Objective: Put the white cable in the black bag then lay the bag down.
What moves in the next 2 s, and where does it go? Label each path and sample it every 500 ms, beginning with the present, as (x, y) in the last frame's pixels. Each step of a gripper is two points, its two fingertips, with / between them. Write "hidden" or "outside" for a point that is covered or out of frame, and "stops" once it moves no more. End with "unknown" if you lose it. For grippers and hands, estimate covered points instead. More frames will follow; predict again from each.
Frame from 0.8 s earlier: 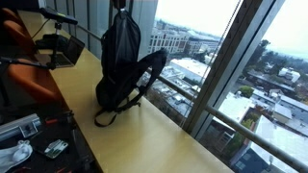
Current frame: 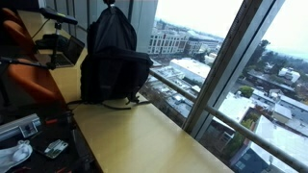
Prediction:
black backpack: (112, 64) (109, 63) (111, 65) (125, 108) (127, 113)
gripper: (114, 14)/(113, 14) (113, 15)/(112, 15) (118, 20)/(117, 20) (128, 18)/(125, 18) (132, 11)/(126, 11)

